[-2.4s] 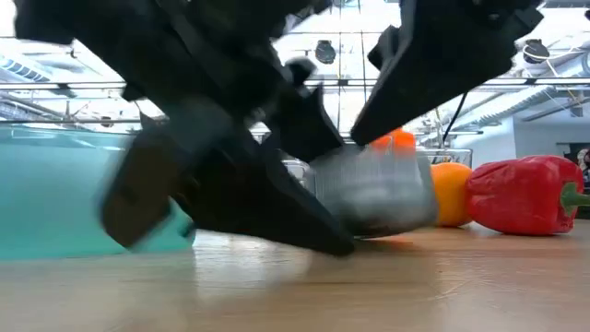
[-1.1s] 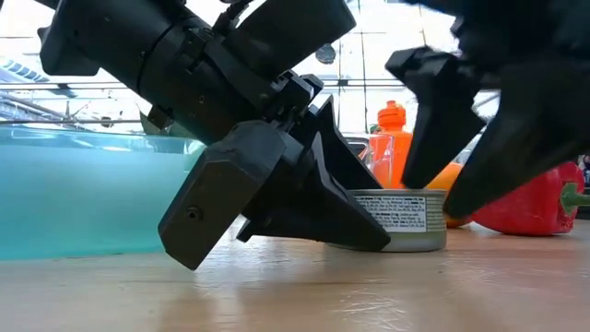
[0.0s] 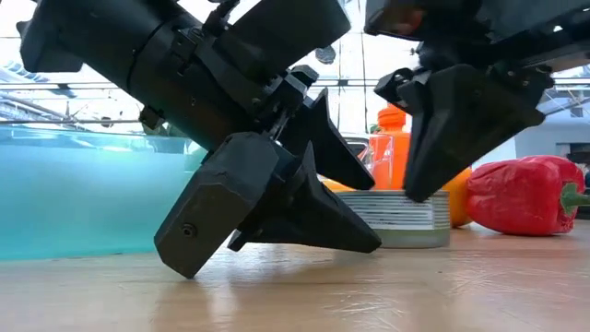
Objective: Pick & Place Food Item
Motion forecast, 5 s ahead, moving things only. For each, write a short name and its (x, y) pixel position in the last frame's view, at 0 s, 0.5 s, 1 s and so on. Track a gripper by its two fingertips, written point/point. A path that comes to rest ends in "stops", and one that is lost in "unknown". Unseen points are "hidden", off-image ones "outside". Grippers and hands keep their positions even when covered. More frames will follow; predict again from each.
small silver tin can: (389, 219) (389, 198) (389, 182) hidden hidden hidden hidden hidden hidden hidden hidden
left gripper: (379, 244)/(372, 184) (377, 230)/(358, 174) (376, 219)/(347, 166) outside outside outside (78, 189)/(106, 184) (81, 127)/(89, 117) (85, 23)/(60, 5) (76, 30)/(77, 26) (67, 36)/(95, 47)
right gripper: (417, 198)/(408, 189) (386, 155)/(378, 145) (372, 114)/(363, 103) (423, 83)/(405, 65) (475, 52)/(448, 26) (466, 59)/(447, 37) (443, 75)/(434, 61) (433, 81)/(430, 70) (433, 81)/(430, 70) (474, 74)/(467, 52) (515, 67)/(505, 35)

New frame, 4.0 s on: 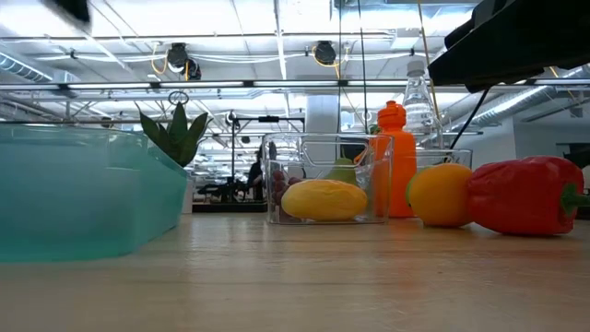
red bell pepper: (525, 196) (525, 196) (525, 196) (525, 196) (525, 196) (525, 196) (529, 196) hidden (320, 51) (314, 110) (311, 164)
left gripper: (85, 23)/(60, 5) (76, 30)/(77, 26) (67, 36)/(95, 47) (60, 41)/(109, 64) (59, 39)/(108, 62) (57, 39)/(107, 61) (57, 39)/(107, 61) (59, 41)/(109, 65) stops
right gripper: (433, 81)/(430, 70) (474, 74)/(467, 52) (515, 67)/(505, 35) (545, 70)/(531, 34) (530, 122)/(519, 104) (508, 183)/(531, 174) (518, 200)/(535, 189) outside (312, 49)/(334, 55) (311, 114)/(325, 114) (310, 171)/(321, 168)

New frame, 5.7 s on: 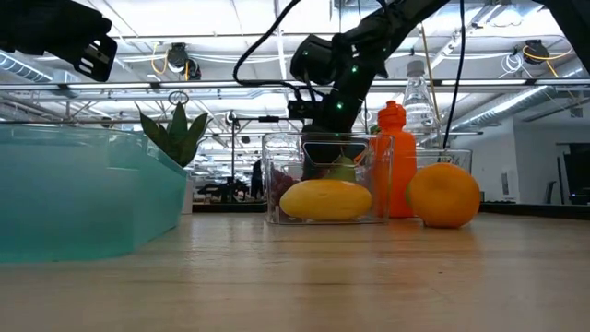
teal plastic bin: (90, 193) (90, 193) (90, 193) (90, 193) (90, 193) (90, 193) (90, 193) (90, 193) (97, 195) (102, 196) (103, 196)
left gripper: (60, 44)/(109, 68) (60, 45)/(109, 69) (60, 43)/(110, 67) (51, 32)/(101, 61) (0, 5)/(55, 26) outside outside (0, 138)/(28, 138) (26, 204)/(56, 191) (65, 212)/(85, 201) outside
right gripper: (304, 184)/(328, 184) (294, 97)/(312, 104) (364, 48)/(419, 73) (433, 51)/(489, 23) (431, 77)/(481, 52) (439, 87)/(489, 60) (437, 83)/(487, 57) (430, 83)/(479, 57) stops

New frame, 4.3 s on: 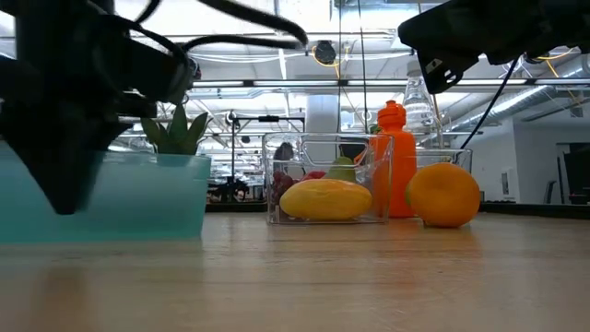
blue Wild Planet salmon can: hidden hidden hidden hidden hidden hidden (11, 219) (25, 223) (36, 227) (45, 228) (85, 231)
left gripper: (65, 212)/(85, 201) outside outside outside outside outside (0, 217)/(18, 210) (25, 222)/(49, 216) outside outside outside

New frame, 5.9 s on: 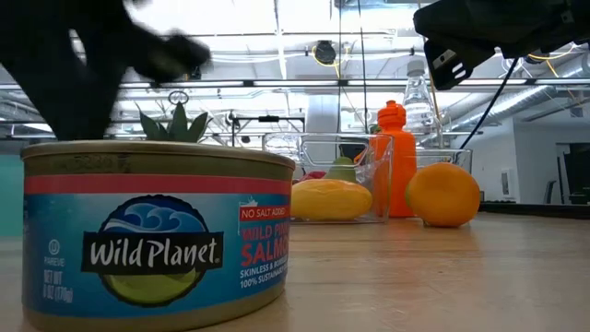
blue Wild Planet salmon can: (157, 236) (157, 236) (302, 224) (377, 219) (379, 219) (379, 219) (379, 219) (379, 219) (362, 219) (345, 219) (337, 218)
left gripper: (74, 161)/(92, 152) outside (278, 190)/(291, 184) outside (65, 78)/(120, 94) (65, 77)/(120, 93) (65, 74)/(120, 90) (65, 74)/(120, 90) (116, 92)/(162, 100) (167, 111)/(205, 109) (212, 131)/(247, 118)
right gripper: (436, 81)/(486, 54) (435, 77)/(484, 50) (435, 73)/(485, 46) (440, 68)/(490, 41) (448, 26)/(451, 21) (452, 44)/(413, 42) (452, 116)/(396, 98) (437, 202)/(396, 167) (404, 194)/(375, 168) (372, 187)/(354, 169) (352, 181)/(342, 170)

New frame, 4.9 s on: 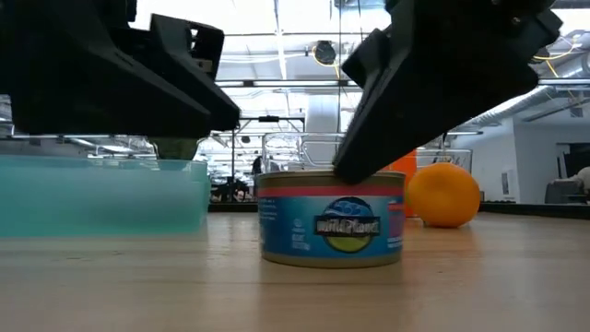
blue Wild Planet salmon can: (331, 219) (360, 217) (359, 206) (343, 191) (344, 186) (405, 213) (402, 213) (389, 212) (378, 212) (377, 213) (383, 214)
left gripper: (208, 125)/(239, 117) (228, 152)/(281, 119) (249, 159)/(295, 127) (280, 191)/(297, 131) (316, 223)/(307, 143) (352, 226)/(344, 181) (342, 234)/(338, 205) (360, 221)/(348, 199) (371, 217)/(355, 196) (373, 223)/(357, 197) (377, 224)/(360, 197)
right gripper: (346, 181)/(336, 170) (375, 182)/(366, 171) (369, 166)/(360, 156) (335, 145)/(327, 136) (303, 126)/(295, 118) (336, 112)/(328, 95) (486, 98)/(481, 48) (458, 184)/(454, 159) (440, 236)/(436, 225) (444, 239)/(440, 226) (453, 242)/(448, 227)

